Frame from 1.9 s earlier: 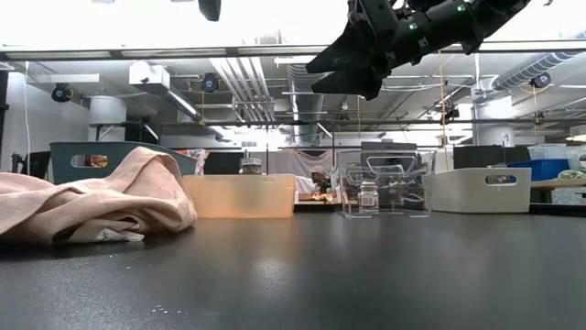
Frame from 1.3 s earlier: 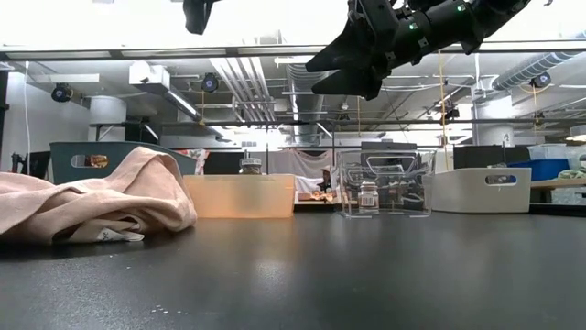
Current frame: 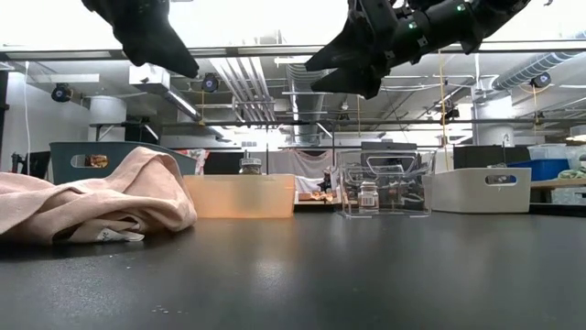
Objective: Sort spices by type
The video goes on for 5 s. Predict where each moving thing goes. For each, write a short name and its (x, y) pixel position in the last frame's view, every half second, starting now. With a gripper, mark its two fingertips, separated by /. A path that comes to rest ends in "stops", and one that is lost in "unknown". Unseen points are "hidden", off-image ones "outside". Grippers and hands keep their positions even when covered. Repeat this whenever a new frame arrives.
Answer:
left gripper: (193, 76)/(197, 69) (200, 91)/(202, 85) (206, 115)/(203, 23) (213, 96)/(207, 5) (208, 62)/(210, 58) stops
right gripper: (306, 67)/(311, 87) (303, 57)/(313, 89) (320, 51)/(330, 85) (405, 3)/(454, 42) outside outside outside outside outside outside outside

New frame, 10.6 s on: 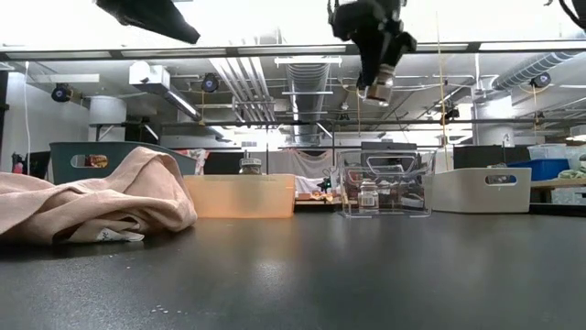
small glass spice jar: (380, 86) (382, 138) (381, 176) (381, 180) (378, 187) (375, 194) stops
left gripper: (194, 42)/(199, 36) (177, 12)/(184, 4) (166, 4)/(171, 0) outside outside outside outside outside outside outside outside
right gripper: (368, 84)/(386, 81) (373, 140)/(388, 136) (372, 178)/(387, 174) (372, 181)/(388, 178) (369, 185)/(385, 182) (366, 189)/(382, 185) (369, 182)/(383, 179) (364, 135)/(374, 135) (373, 66)/(379, 70) (366, 14)/(367, 33) (346, 59)/(353, 74)

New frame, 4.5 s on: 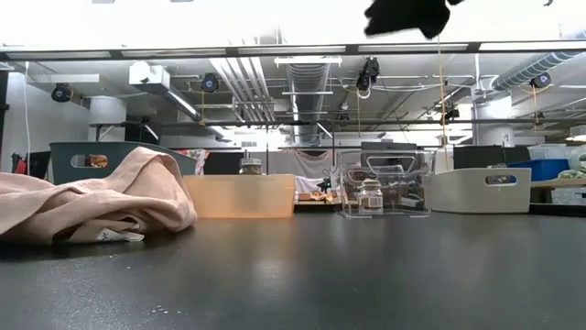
right gripper: (366, 14)/(367, 33) (346, 59)/(353, 74) (351, 44)/(356, 63) (356, 32)/(358, 53) (358, 30)/(360, 55) (358, 30)/(361, 55) (358, 30)/(361, 55) (359, 29)/(361, 56) (360, 31)/(361, 58) (360, 32)/(361, 59) (355, 19)/(357, 36)

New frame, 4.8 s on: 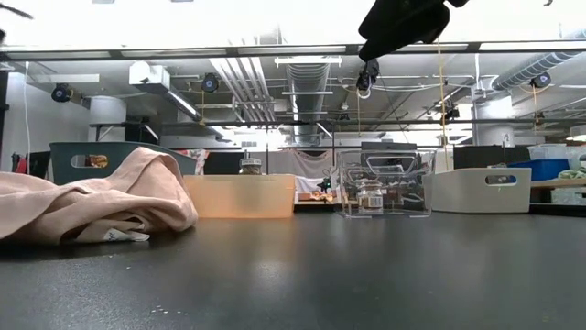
red patterned paprika tin: hidden (60, 6) hidden hidden (237, 18) (307, 63) (339, 39) (342, 22) hidden hidden hidden
right gripper: (360, 32)/(361, 59) (348, 0)/(353, 2) outside outside outside (357, 106)/(368, 99) (351, 33)/(365, 41) (347, 4)/(363, 17) outside outside outside

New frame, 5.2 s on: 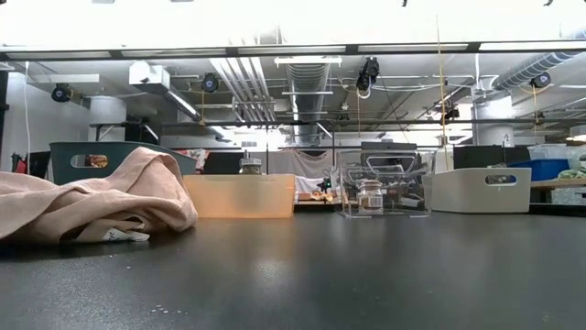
red patterned paprika tin: hidden hidden hidden hidden (258, 7) (258, 10) (259, 12) (266, 10) (272, 7) (367, 30) (393, 68)
right gripper: outside outside outside outside outside outside outside outside outside (377, 9)/(386, 7) (388, 60)/(406, 51)

